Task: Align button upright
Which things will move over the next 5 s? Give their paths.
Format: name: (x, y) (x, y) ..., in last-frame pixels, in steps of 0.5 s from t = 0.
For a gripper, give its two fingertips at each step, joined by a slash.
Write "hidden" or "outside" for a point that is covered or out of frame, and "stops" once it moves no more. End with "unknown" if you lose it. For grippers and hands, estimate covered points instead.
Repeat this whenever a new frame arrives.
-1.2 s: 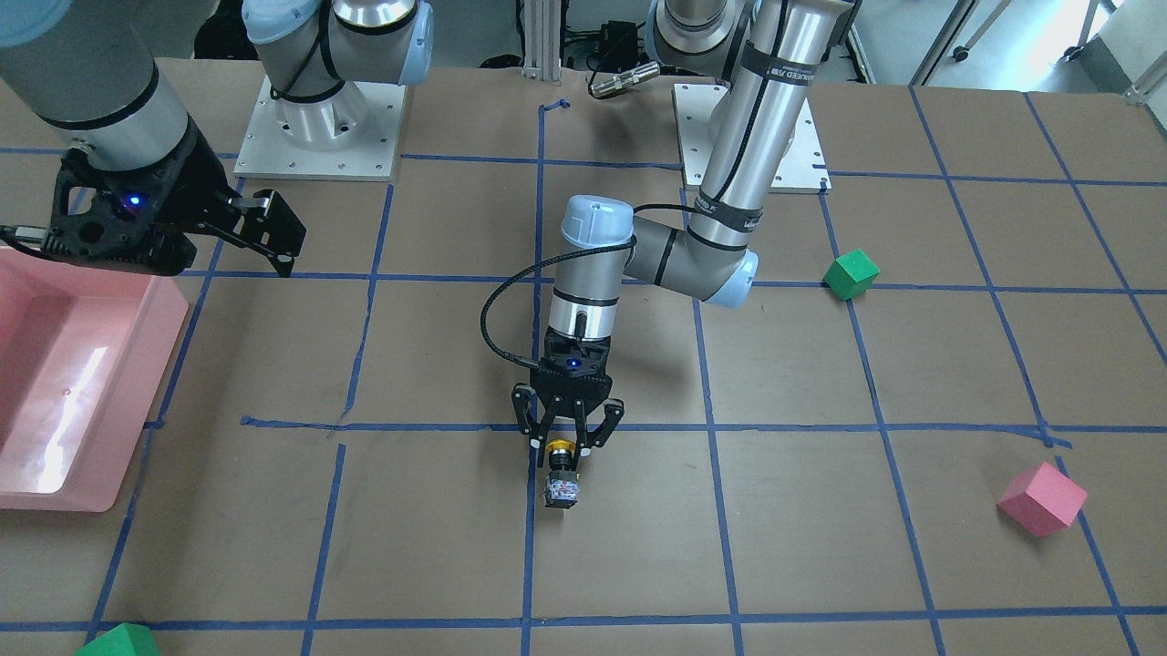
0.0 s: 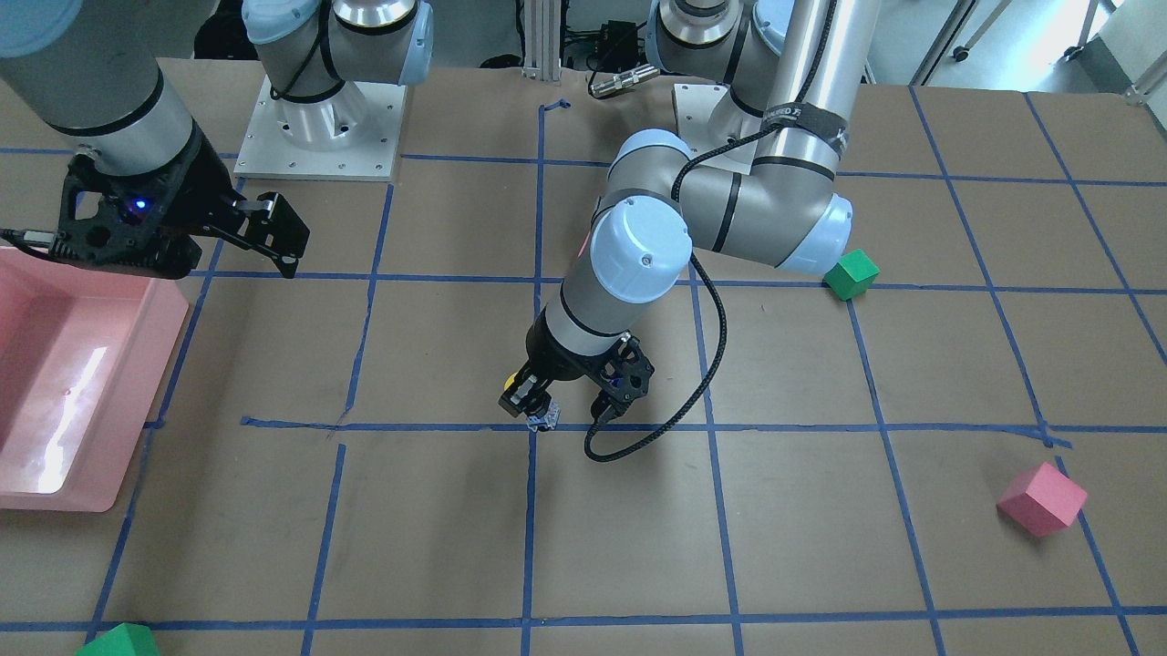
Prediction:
robot's left gripper: (531, 386)/(513, 406) (526, 384)/(514, 408) (526, 384)/(515, 407) (526, 389)/(514, 411) (528, 394)/(516, 417) (551, 386)/(523, 436) (608, 378)/(564, 416) (728, 334)/(656, 344) (809, 262)/(724, 269) (844, 239)/(757, 256) (819, 230)/(730, 241)
robot's right gripper: (290, 271)/(202, 261) (291, 271)/(202, 261) (291, 271)/(203, 261) (291, 272)/(203, 262) (294, 272)/(206, 262) (294, 272)/(205, 263) (293, 272)/(205, 263) (291, 269)/(202, 259) (322, 261)/(231, 255) stops

